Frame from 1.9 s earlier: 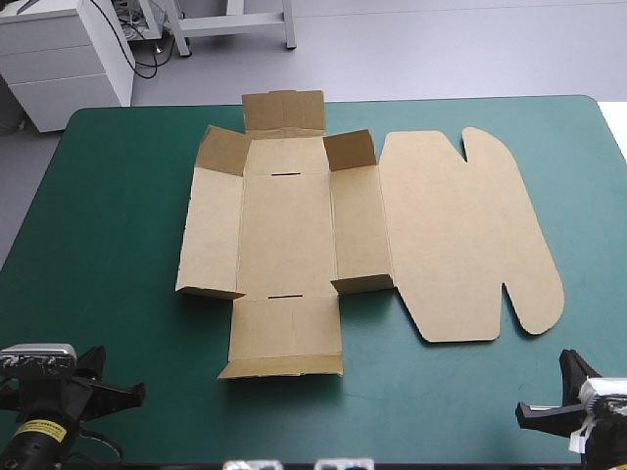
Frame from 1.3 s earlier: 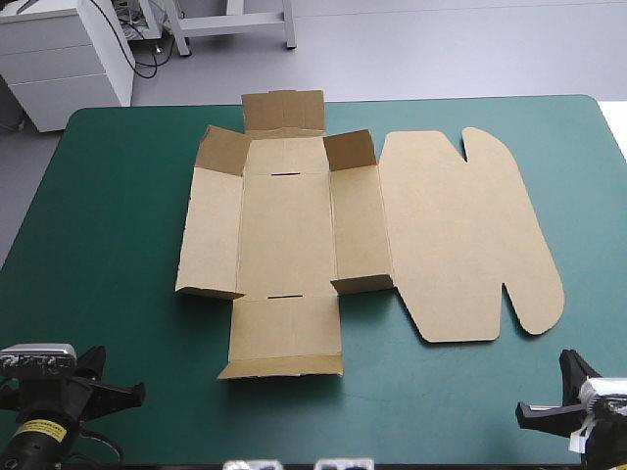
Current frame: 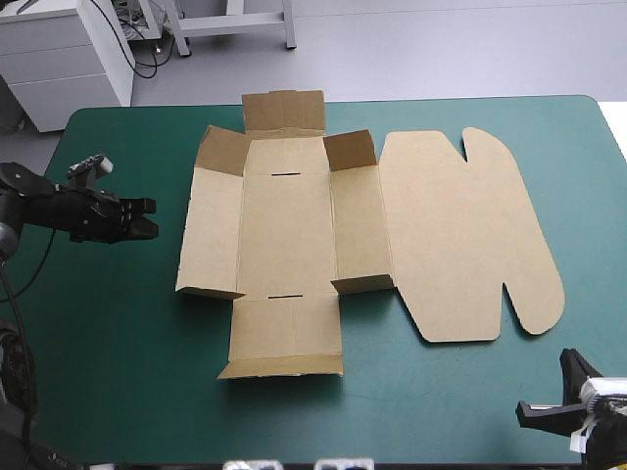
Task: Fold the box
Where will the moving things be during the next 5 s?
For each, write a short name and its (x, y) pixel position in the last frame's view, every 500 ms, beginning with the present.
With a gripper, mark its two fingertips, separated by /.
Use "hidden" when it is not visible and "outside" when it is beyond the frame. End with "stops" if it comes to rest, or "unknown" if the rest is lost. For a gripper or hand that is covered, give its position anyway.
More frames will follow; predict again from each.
brown cardboard box: (361, 235) (361, 235) (361, 235) (361, 235) (361, 235) (335, 238) (314, 251) (305, 274) (296, 297) (325, 307) (347, 313)
left gripper: (159, 227)/(157, 235) (177, 233)/(162, 244) (194, 239)/(167, 253) (223, 245)/(192, 257) (222, 250)/(211, 255) (196, 240)/(191, 244) (193, 223)/(188, 224) (224, 198)/(221, 198) (255, 174)/(253, 171) (298, 178)/(297, 182) (320, 189)/(320, 198)

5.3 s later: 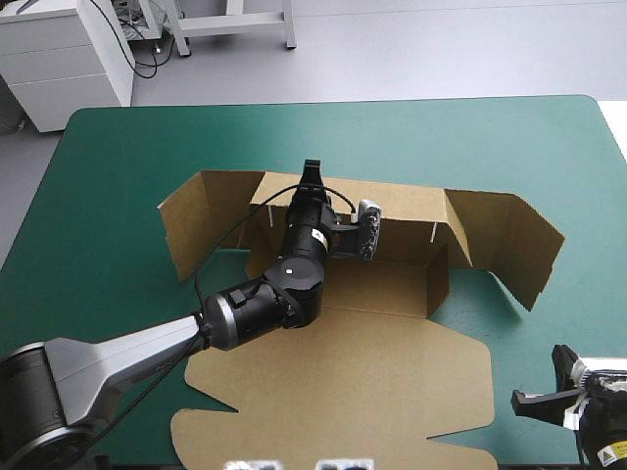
brown cardboard box: (347, 316) (345, 314) (344, 311) (343, 311) (343, 310) (335, 309) (327, 307) stops
right gripper: (555, 347)/(564, 346) (553, 293)/(560, 288) (550, 239)/(556, 230) (524, 196)/(528, 188) (493, 173)/(494, 165) (478, 210)/(478, 202) (463, 248)/(463, 240) (452, 275)/(453, 268) (438, 287)/(439, 280) (418, 283)/(420, 275) (418, 269)/(422, 261)

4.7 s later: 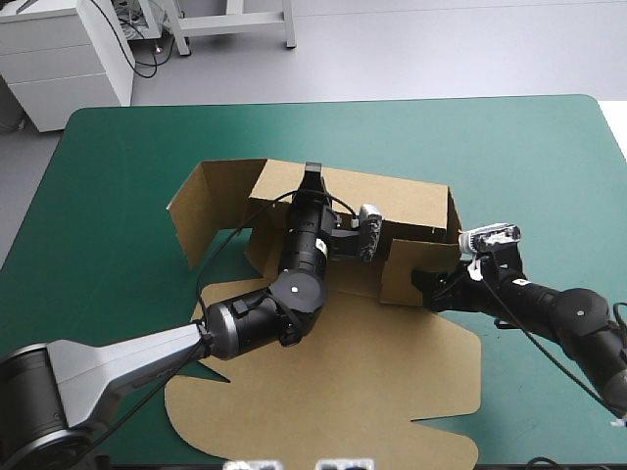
brown cardboard box: (323, 306) (324, 306) (326, 306) (331, 308) (338, 304) (341, 297) (339, 295) (338, 294) (337, 295) (336, 295) (342, 297)
left gripper: (315, 194)/(315, 203) (315, 193)/(315, 202) (316, 192)/(316, 201) (321, 176)/(317, 210) (329, 171)/(322, 226) (326, 193)/(321, 236) (310, 224)/(311, 240) (243, 223)/(245, 232) (155, 210)/(154, 218) (107, 196)/(107, 204) (105, 191)/(105, 197)
right gripper: (411, 280)/(414, 272) (421, 265)/(425, 257) (427, 256)/(432, 248) (430, 253)/(436, 246) (424, 236)/(430, 229) (417, 220)/(423, 212) (415, 216)/(421, 209) (413, 215)/(419, 208) (412, 217)/(418, 209) (411, 217)/(417, 210) (423, 226)/(428, 219)

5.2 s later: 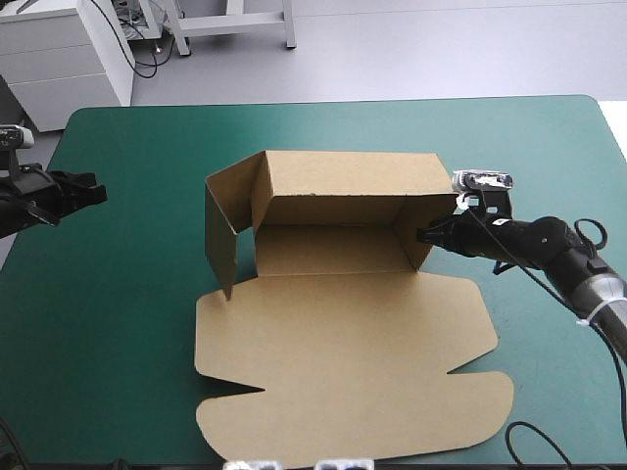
brown cardboard box: (345, 298) (360, 311) (359, 306) (357, 301) (356, 298) (358, 300) (358, 300) (358, 300) (359, 301) (362, 304) (352, 290)
left gripper: (106, 190)/(106, 197) (106, 188)/(106, 195) (109, 184)/(109, 190) (112, 180)/(113, 186) (115, 178)/(115, 184) (118, 182)/(118, 188) (121, 183)/(121, 190) (122, 185)/(122, 192) (125, 188)/(124, 194) (128, 192)/(128, 198) (131, 192)/(131, 199)
right gripper: (429, 230)/(434, 223) (447, 219)/(453, 214) (439, 208)/(446, 205) (430, 198)/(438, 195) (420, 188)/(437, 188) (410, 180)/(451, 182) (416, 195)/(462, 191) (415, 220)/(456, 214) (417, 226)/(445, 222) (422, 226)/(434, 223) (428, 210)/(436, 207)

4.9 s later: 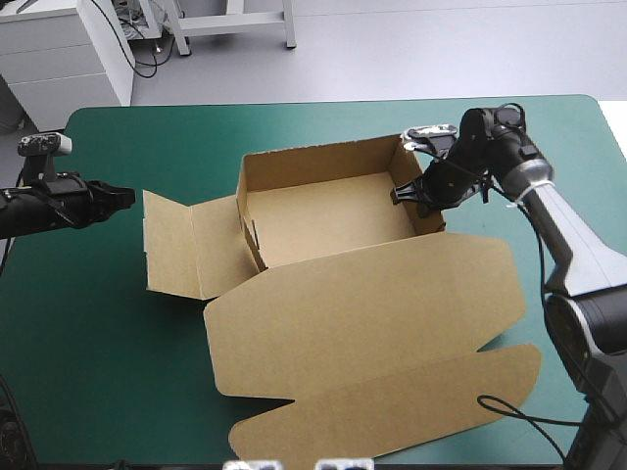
brown cardboard box: (347, 297) (387, 240) (349, 241) (363, 235) (372, 262) (372, 263) (371, 263) (370, 263) (377, 267) (382, 265) (374, 254)
left gripper: (134, 194)/(134, 201) (113, 177)/(114, 183) (174, 193)/(174, 200) (223, 196)/(223, 203) (238, 182)/(238, 189) (240, 181)/(233, 189) (242, 181)/(229, 189) (244, 180)/(225, 189) (259, 192)/(239, 199) (279, 204)/(257, 211) (276, 206)/(258, 213)
right gripper: (420, 215)/(428, 212) (486, 173)/(493, 170) (464, 170)/(471, 166) (450, 168)/(457, 165) (430, 182)/(437, 179) (429, 182)/(436, 180) (429, 183)/(436, 180) (428, 183)/(435, 180) (430, 184)/(437, 181) (432, 180)/(438, 177) (429, 173)/(436, 170)

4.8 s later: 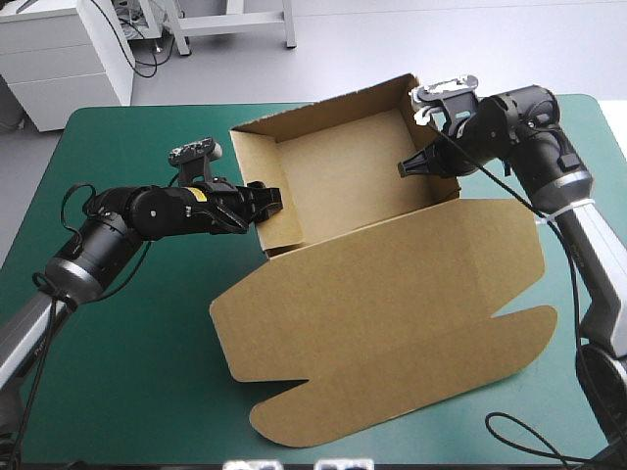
brown cardboard box: (376, 256) (370, 253) (364, 250) (358, 247) (348, 264) (339, 281) (338, 279) (337, 278) (336, 276) stops
left gripper: (280, 206)/(261, 213) (271, 206)/(255, 212) (261, 207)/(249, 211) (252, 208)/(243, 211) (258, 204)/(249, 205) (265, 200)/(256, 200) (265, 200)/(256, 200) (266, 200)/(257, 200) (267, 200)/(257, 200) (268, 204)/(231, 201) (270, 169)/(239, 168)
right gripper: (431, 173)/(438, 170) (426, 172)/(433, 169) (421, 171)/(429, 168) (416, 170)/(424, 167) (411, 188)/(419, 187) (406, 206)/(413, 206) (404, 206)/(412, 206) (402, 207)/(411, 207) (401, 208)/(410, 208) (392, 210)/(426, 210) (389, 187)/(424, 184)

